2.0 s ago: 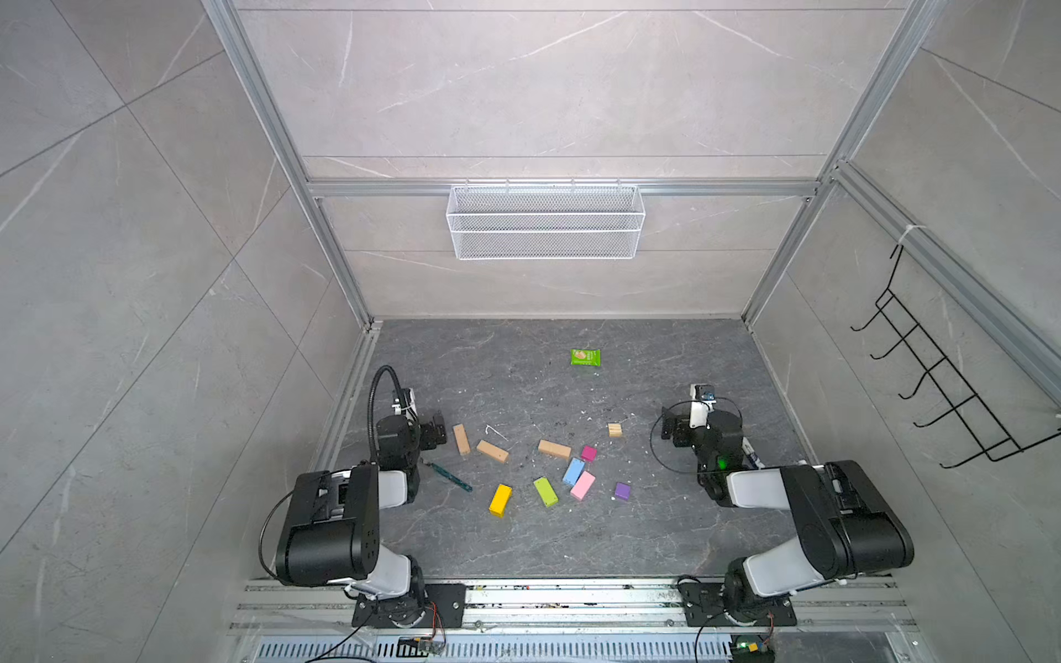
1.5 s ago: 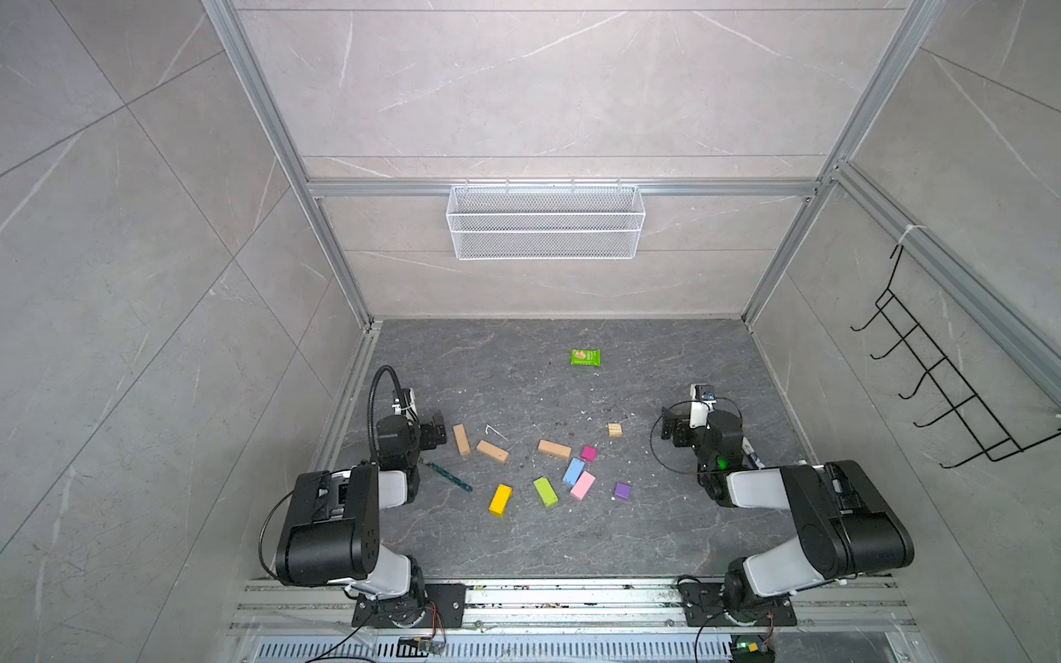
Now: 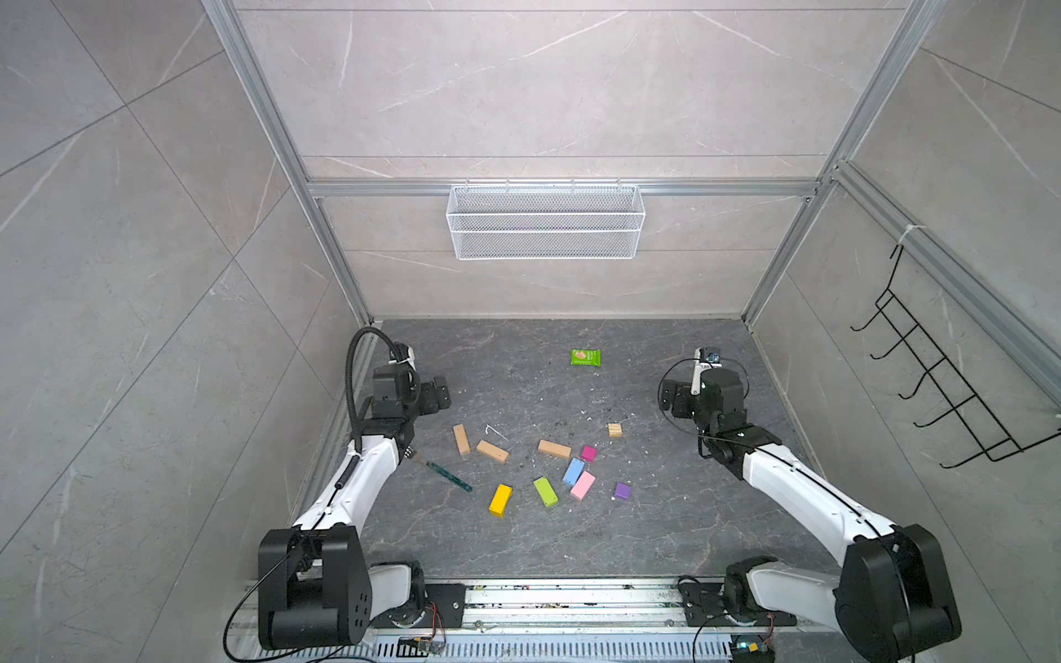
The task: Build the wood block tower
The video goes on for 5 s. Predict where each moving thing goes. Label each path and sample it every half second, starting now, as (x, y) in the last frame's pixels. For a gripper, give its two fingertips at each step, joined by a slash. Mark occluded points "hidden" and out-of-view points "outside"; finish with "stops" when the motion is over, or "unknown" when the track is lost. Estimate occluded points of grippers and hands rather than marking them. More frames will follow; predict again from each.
long plain wood block: (554, 449) (554, 449) (554, 449) (554, 449) (554, 449) (554, 449) (554, 449) hidden (552, 421) stops
robot's left gripper: (405, 389)/(445, 382) (471, 396)/(512, 398) (515, 420)/(552, 428) (540, 435)/(573, 445) (541, 436)/(574, 446) (540, 444)/(571, 453) (540, 444)/(570, 454) (540, 448)/(568, 456) (543, 437)/(571, 441) (545, 418)/(573, 419) (542, 420)/(569, 419)
robot's right gripper: (664, 382)/(708, 386) (639, 390)/(683, 393) (634, 408)/(676, 415) stops

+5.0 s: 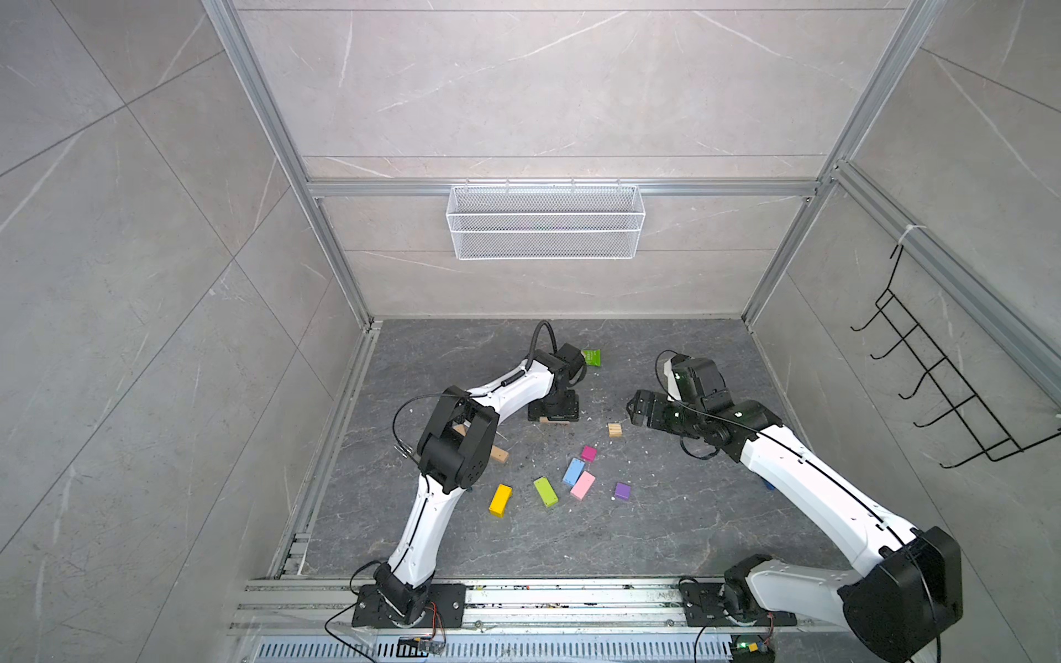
robot's left gripper: (542, 419)/(570, 419) (538, 422)/(565, 421) (537, 422)/(565, 421) (532, 423)/(568, 421) (532, 421)/(569, 421) (531, 407)/(570, 411) (501, 431)/(539, 441) (479, 439)/(517, 447) (475, 442)/(513, 451) stops
robot's right gripper: (628, 407)/(667, 417) (627, 407)/(666, 417) (626, 408)/(665, 418) (624, 409)/(663, 419) (622, 408)/(661, 418) (621, 404)/(660, 414) (616, 401)/(652, 407) (606, 408)/(638, 410) stops

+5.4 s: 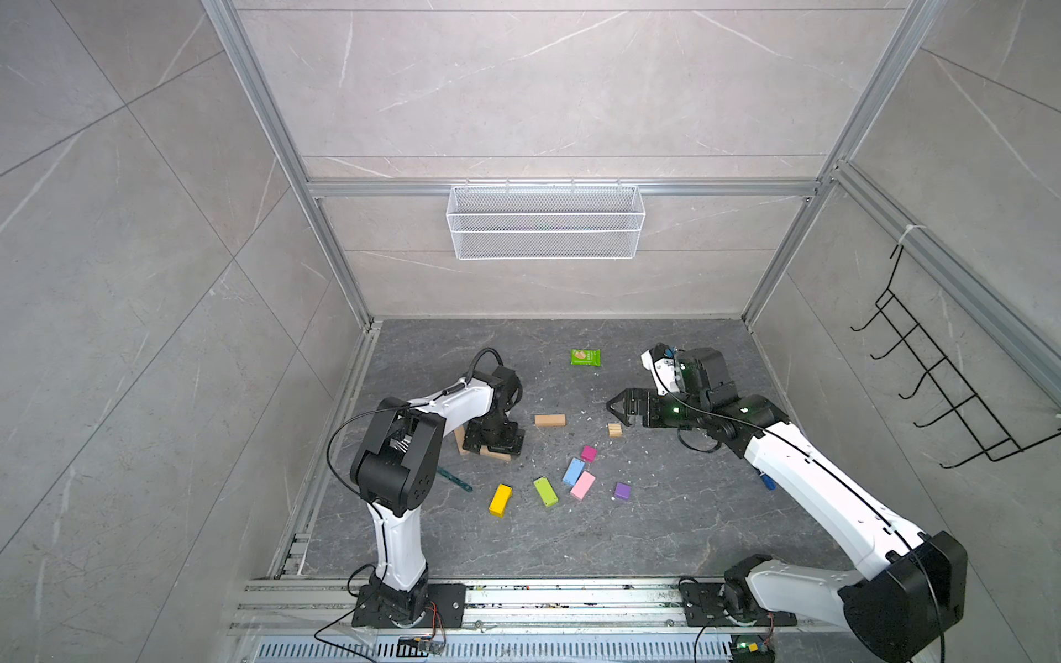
long plain wood block: (494, 452) (495, 452) (502, 451) (522, 443) (537, 436) (540, 437) stops
robot's left gripper: (481, 453)/(515, 457) (481, 453)/(513, 455) (486, 454)/(516, 456) (508, 442)/(538, 444) (523, 435)/(553, 434) (528, 438)/(557, 436) (524, 440)/(560, 438) (526, 435)/(560, 439) stops

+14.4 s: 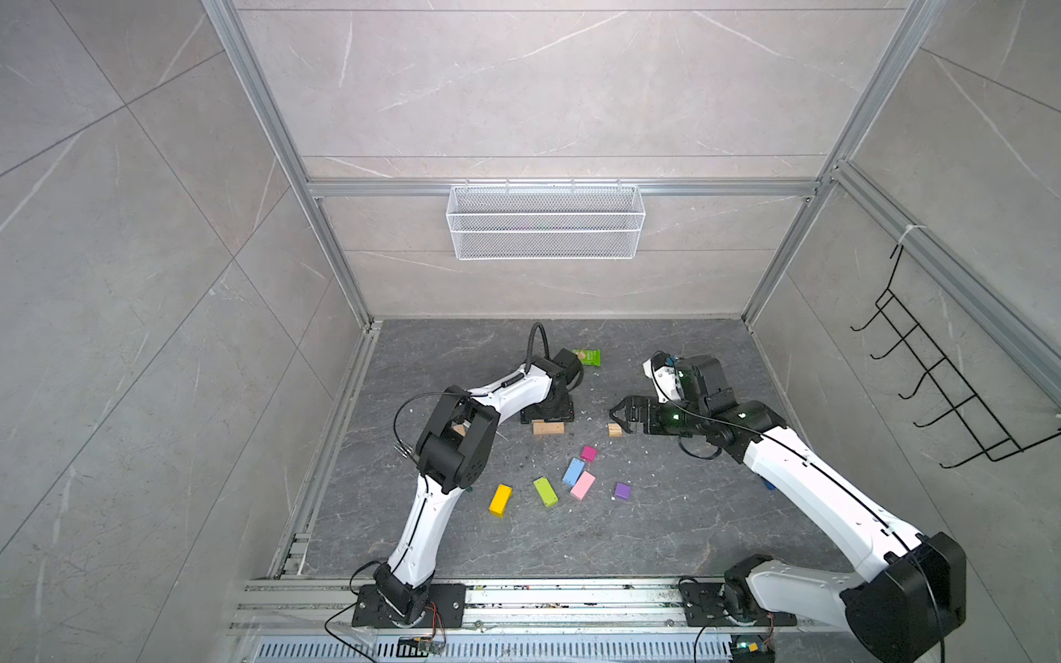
robot's left gripper: (532, 420)/(562, 419) (530, 421)/(565, 419) (528, 419)/(565, 417) (525, 402)/(559, 401) (475, 422)/(510, 418) (451, 457)/(487, 450) (466, 453)/(500, 444) (488, 438)/(522, 432) (462, 426)/(501, 425) (450, 421)/(489, 423) (452, 428)/(490, 430)

